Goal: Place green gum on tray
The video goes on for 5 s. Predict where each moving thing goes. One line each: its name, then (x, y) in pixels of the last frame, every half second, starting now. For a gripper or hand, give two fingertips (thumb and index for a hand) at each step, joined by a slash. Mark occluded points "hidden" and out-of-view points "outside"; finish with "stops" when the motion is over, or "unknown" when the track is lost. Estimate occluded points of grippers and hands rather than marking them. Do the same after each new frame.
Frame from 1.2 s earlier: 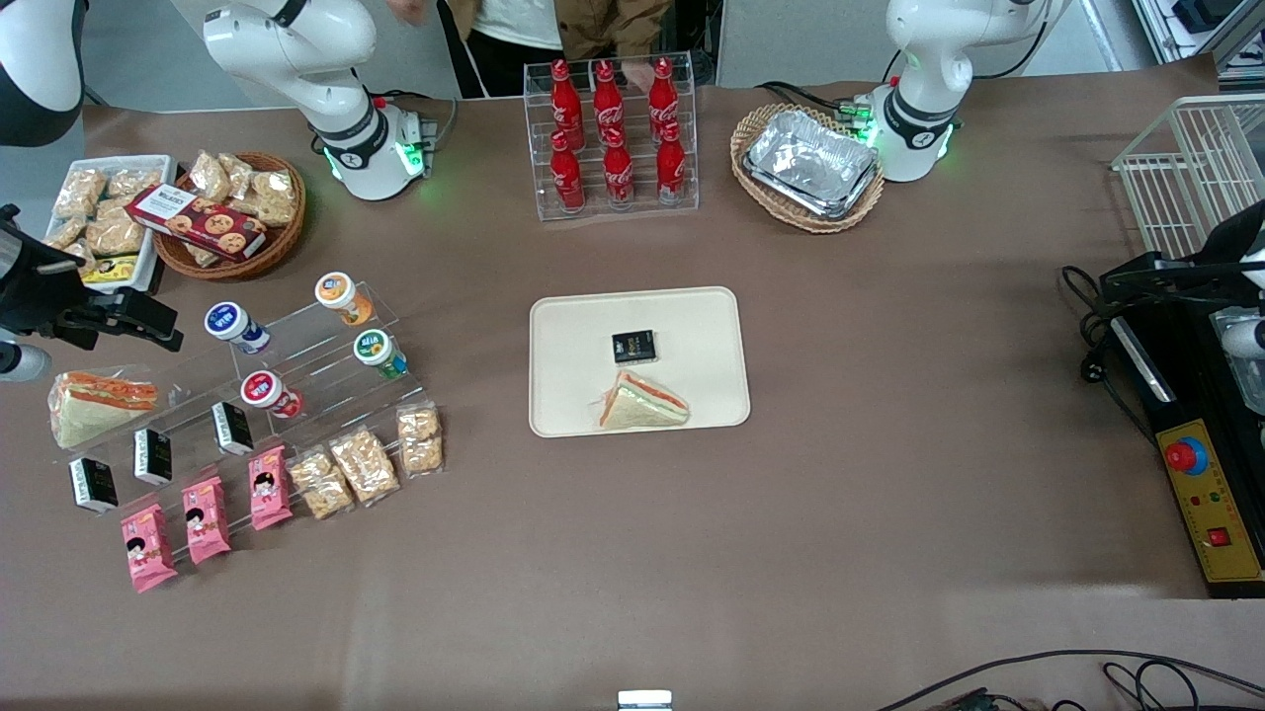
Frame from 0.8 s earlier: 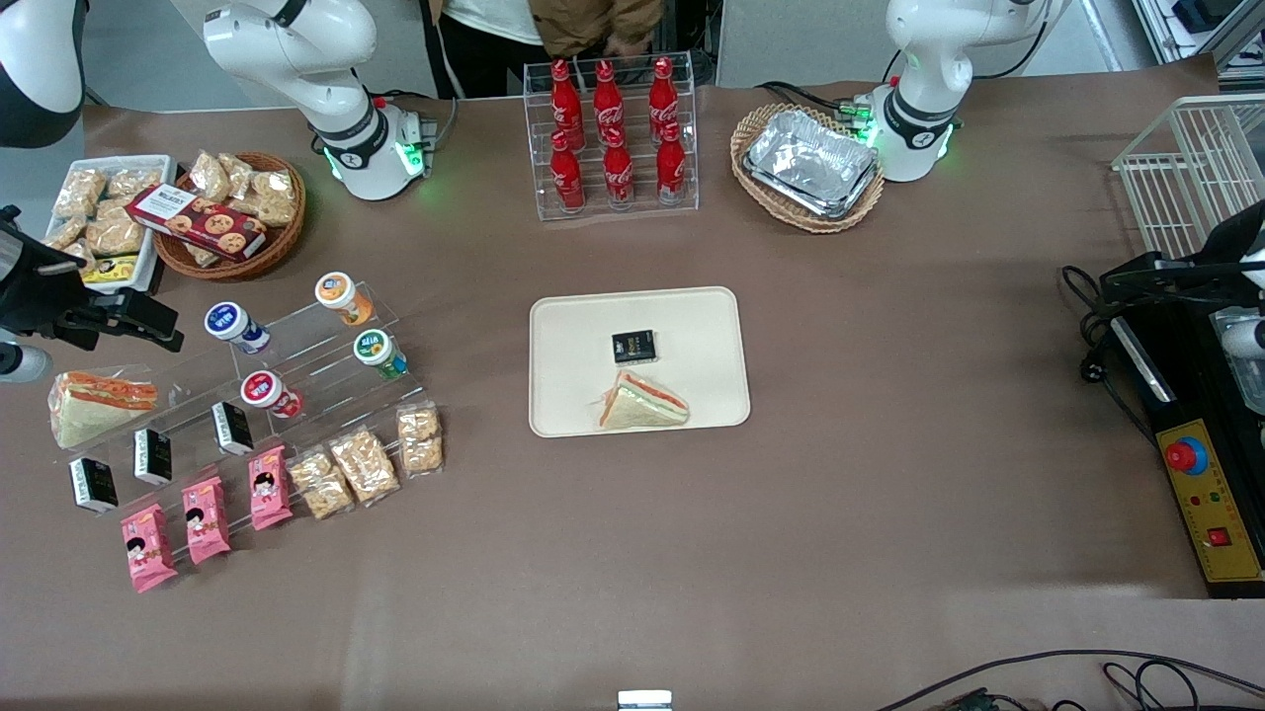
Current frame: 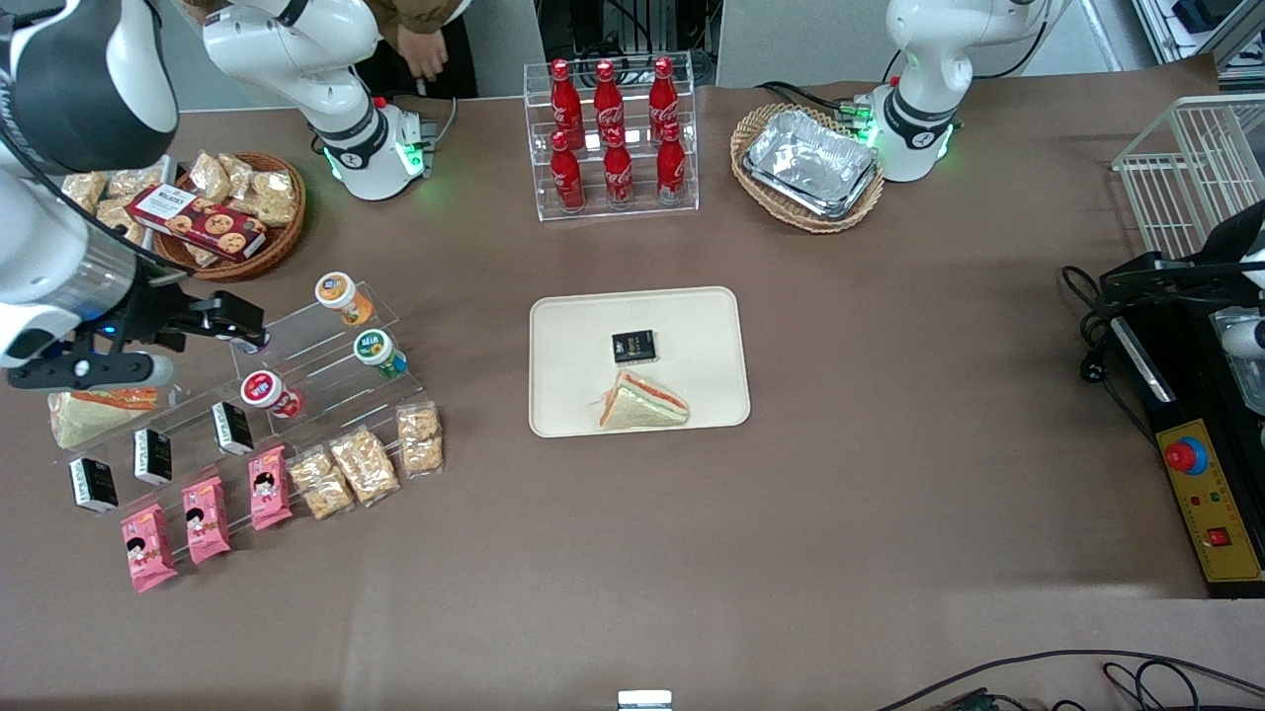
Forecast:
green gum bottle: (379, 354) (379, 354) (379, 354) (379, 354) (379, 354) (379, 354) (387, 356) (361, 362) (312, 359) (367, 339) (443, 316)
human hand: (439, 67)/(427, 81) (377, 83)/(370, 93) outside outside outside outside outside outside outside outside outside
gripper: (190, 344)/(263, 339) (251, 349)/(316, 345) (295, 360)/(354, 356) (327, 360)/(382, 358) (354, 353)/(407, 351) (357, 348)/(406, 346) (367, 349)/(399, 348) (346, 353)/(380, 352) (287, 347)/(327, 347) (238, 334)/(283, 334) (368, 293)/(411, 300)

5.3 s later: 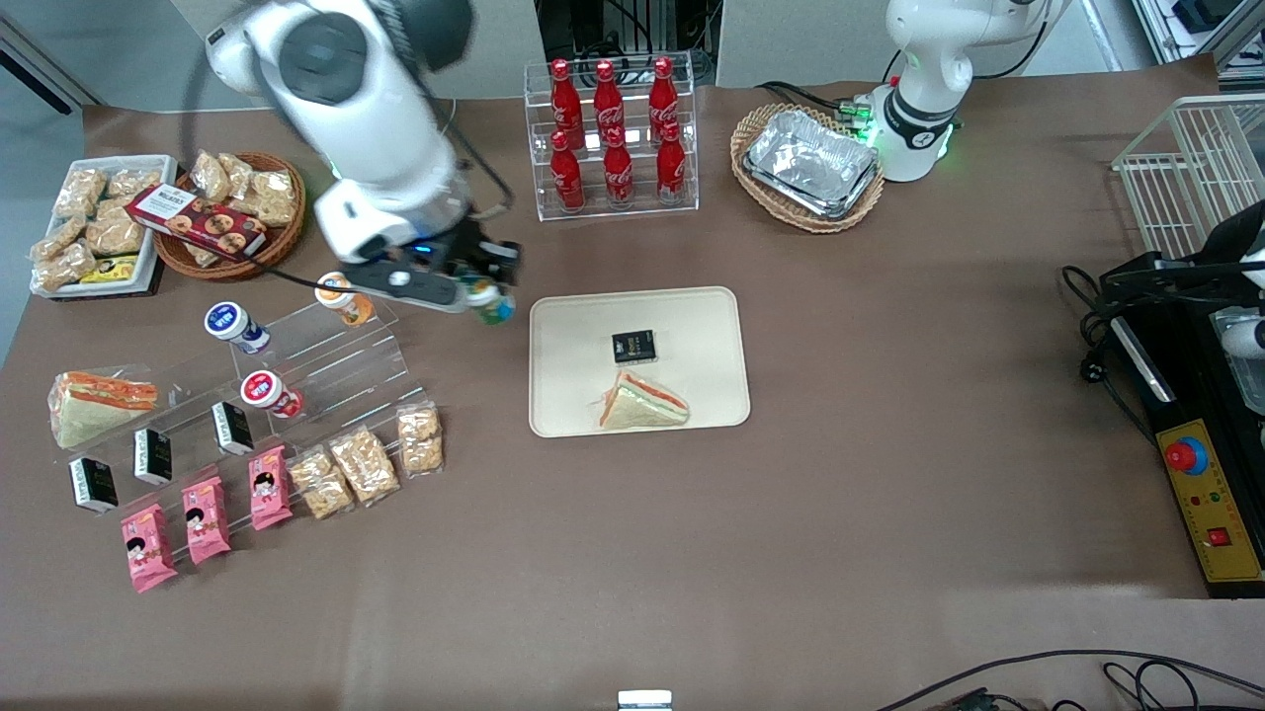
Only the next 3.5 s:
green gum bottle: (490, 302) (553, 317) (563, 317) stops
gripper: (465, 280)/(506, 288) (541, 302)/(574, 310) (553, 300)/(582, 307) (552, 304)/(589, 313) (547, 307)/(594, 320) (515, 302)/(571, 313) (404, 315)/(473, 319) (230, 368)/(303, 368)

